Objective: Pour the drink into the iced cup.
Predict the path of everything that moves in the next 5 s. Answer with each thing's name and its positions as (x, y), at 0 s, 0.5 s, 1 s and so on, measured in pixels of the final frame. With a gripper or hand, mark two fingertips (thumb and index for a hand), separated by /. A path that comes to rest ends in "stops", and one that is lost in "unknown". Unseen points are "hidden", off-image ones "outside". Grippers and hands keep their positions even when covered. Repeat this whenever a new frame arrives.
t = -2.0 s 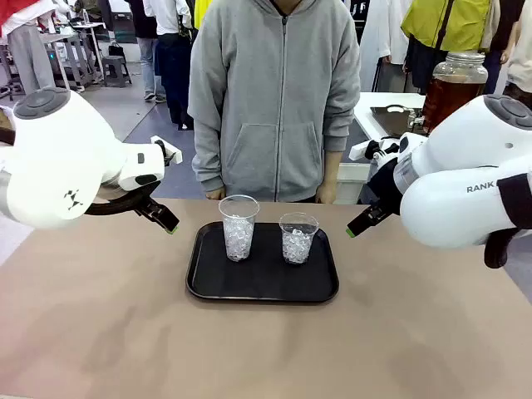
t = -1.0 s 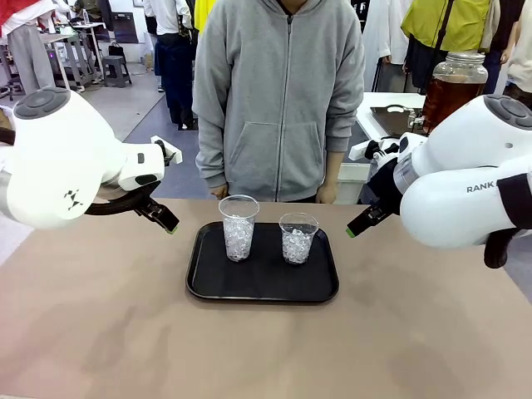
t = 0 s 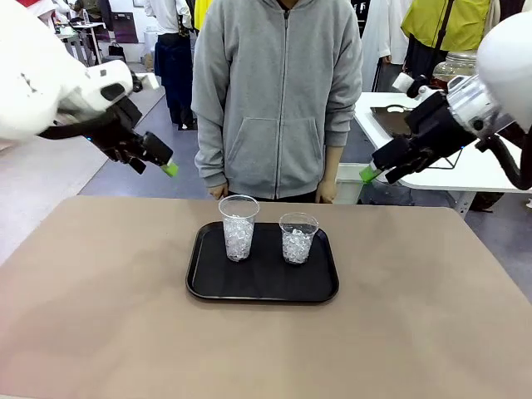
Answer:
hand on the left: (225, 197)/(219, 199) (225, 197)/(219, 199) (226, 196)/(221, 198) (226, 195)/(221, 197) (226, 196)/(221, 198) (226, 197)/(221, 199) (225, 197)/(220, 200) (226, 197)/(221, 200) (229, 195)/(224, 198) (237, 187)/(232, 189) (237, 186)/(232, 188)
hand on the right: (318, 200)/(322, 204) (318, 200)/(323, 204) (316, 200)/(321, 204) (316, 200)/(321, 204) (319, 200)/(324, 204) (327, 200)/(332, 204) (335, 200)/(341, 204) (353, 178)/(356, 181) (321, 146)/(310, 148) (269, 173)/(248, 188) (268, 175)/(248, 192)
robot's left gripper: (172, 171)/(144, 169) (166, 185)/(141, 199) (168, 188)/(146, 205) (164, 178)/(143, 200) (154, 182)/(144, 213) (160, 181)/(155, 213) stops
robot's right gripper: (388, 182)/(365, 176) (389, 199)/(372, 177) (383, 204)/(369, 180) (382, 204)/(369, 176) (383, 207)/(379, 175) (375, 205)/(377, 171) stops

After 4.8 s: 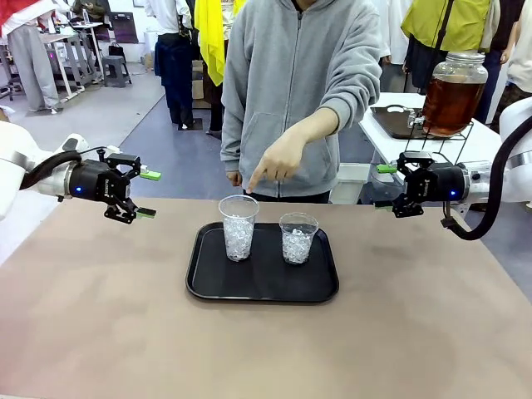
hand on the left: (240, 184)/(236, 185) (231, 190)/(226, 191) (223, 194)/(218, 195) (215, 198)/(210, 200) stops
hand on the right: (269, 175)/(249, 192) (268, 175)/(248, 192) (267, 176)/(247, 194) (267, 178)/(247, 195) (267, 179)/(247, 196) (267, 179)/(248, 197) (267, 179)/(248, 197) (266, 179)/(246, 197) (266, 179)/(246, 197) (265, 180)/(245, 198) (272, 169)/(255, 177)
robot's left gripper: (159, 180)/(155, 213) (159, 179)/(156, 212) (156, 180)/(160, 198) (156, 186)/(161, 198) (161, 191)/(165, 192) (182, 213)/(183, 198) (185, 220)/(187, 201) (189, 223)/(192, 202) (197, 231)/(201, 209) (204, 231)/(207, 210) (211, 236)/(214, 215)

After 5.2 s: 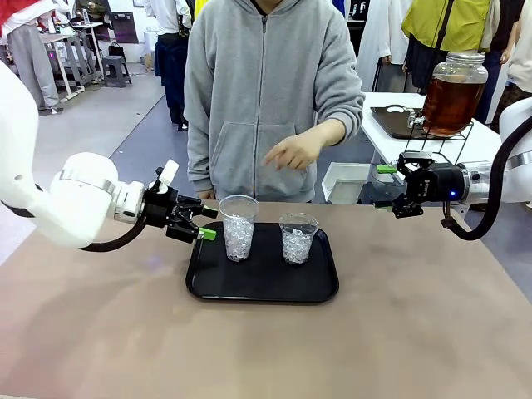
tall clear plastic cup with ice: (239, 228) (239, 228) (239, 228) (239, 228) (239, 228) (239, 227) (240, 215) (242, 188) (245, 166) stops
hand on the left: (214, 199)/(209, 202) (213, 201)/(208, 204) (213, 202)/(208, 205) (213, 203)/(208, 206) (213, 203)/(208, 206) (213, 203)/(208, 206) (213, 203)/(208, 206) outside (219, 201)/(214, 204) (227, 199)/(222, 202) (229, 198)/(224, 200)
hand on the right: (278, 161)/(263, 163) (299, 183)/(295, 186) (315, 201)/(321, 205) (314, 202)/(320, 206) (313, 203)/(319, 207) (313, 203)/(319, 207) (313, 203)/(318, 207) (314, 203)/(320, 207) (319, 203)/(324, 207) (325, 201)/(331, 206) (310, 186)/(321, 191)
robot's left gripper: (214, 236)/(217, 215) (221, 237)/(224, 216) (228, 236)/(230, 216) (235, 238)/(238, 217) (242, 237)/(243, 217) (246, 237)/(247, 220) (248, 227)/(247, 212) (251, 186)/(248, 172) (254, 162)/(250, 148) stops

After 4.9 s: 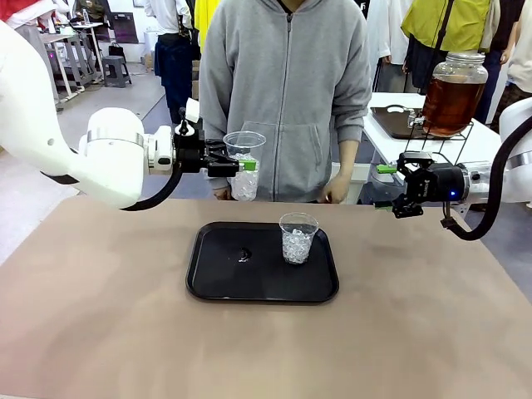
tall clear plastic cup with ice: (244, 165) (244, 165) (244, 165) (245, 165) (245, 165) (244, 165) (244, 164) (244, 164) (244, 164) (243, 164) (268, 159)
hand on the left: (229, 198)/(224, 200) (230, 196)/(225, 198) (230, 192)/(225, 195) (235, 189)/(230, 192) (235, 189)/(230, 191) (234, 189)/(229, 191) (233, 189)/(228, 191) (232, 189)/(227, 191) (231, 189)/(226, 191) (229, 189)/(224, 191) (252, 185)/(248, 189)
hand on the right: (321, 199)/(330, 204) (269, 132)/(284, 141) (241, 133)/(249, 149) (236, 138)/(238, 152) (235, 138)/(237, 152) (234, 138)/(236, 151) (234, 138)/(236, 151) (234, 137)/(237, 150) (234, 136)/(237, 149) (232, 137)/(236, 149) (257, 134)/(266, 147)
robot's left gripper: (253, 166)/(249, 152) (253, 166)/(249, 152) (253, 166)/(249, 152) (254, 166)/(249, 152) (254, 165)/(250, 152) (254, 165)/(250, 152) (248, 168)/(243, 151) (217, 184)/(217, 167) (172, 198)/(176, 179) (163, 204)/(168, 185) (164, 204)/(169, 185)

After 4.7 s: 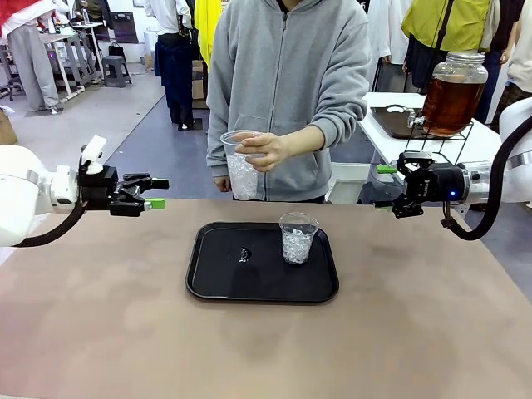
tall clear plastic cup with ice: (243, 164) (284, 156) (326, 149) (362, 138) (378, 131) (387, 143) (396, 140) stops
hand on the left: (229, 189)/(224, 191) (268, 183)/(264, 188) (307, 177)/(304, 184) (368, 144)/(367, 152) (390, 126)/(391, 132) (414, 113)/(416, 117) (417, 101)/(420, 97) (418, 105)/(422, 101) (419, 105)/(424, 102) (423, 107)/(427, 103) (425, 108)/(429, 105)
hand on the right: (232, 137)/(235, 150) (273, 133)/(286, 144) (315, 128)/(338, 139) (349, 123)/(381, 124) (365, 119)/(390, 119) (387, 126)/(404, 131) (395, 121)/(415, 128) (395, 121)/(415, 127) outside outside outside

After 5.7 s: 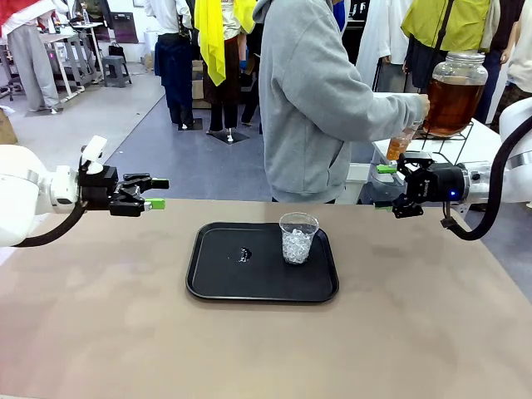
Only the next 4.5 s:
tall clear plastic cup with ice: (401, 140) (401, 140) (401, 140) (401, 140) (393, 140) (376, 134) (373, 114) (396, 97) (408, 103) (408, 103)
hand on the left: (425, 108)/(429, 105) (425, 108)/(429, 105) (423, 107)/(428, 104) (416, 108)/(421, 106) (420, 104)/(423, 106) (403, 128)/(405, 134) (378, 158)/(378, 165) (365, 166)/(362, 174) (355, 172)/(351, 180) (354, 174)/(350, 181)
hand on the right: outside outside outside outside outside outside (375, 109)/(383, 103) (400, 94)/(403, 88) (411, 100)/(414, 95) (405, 101)/(400, 92)

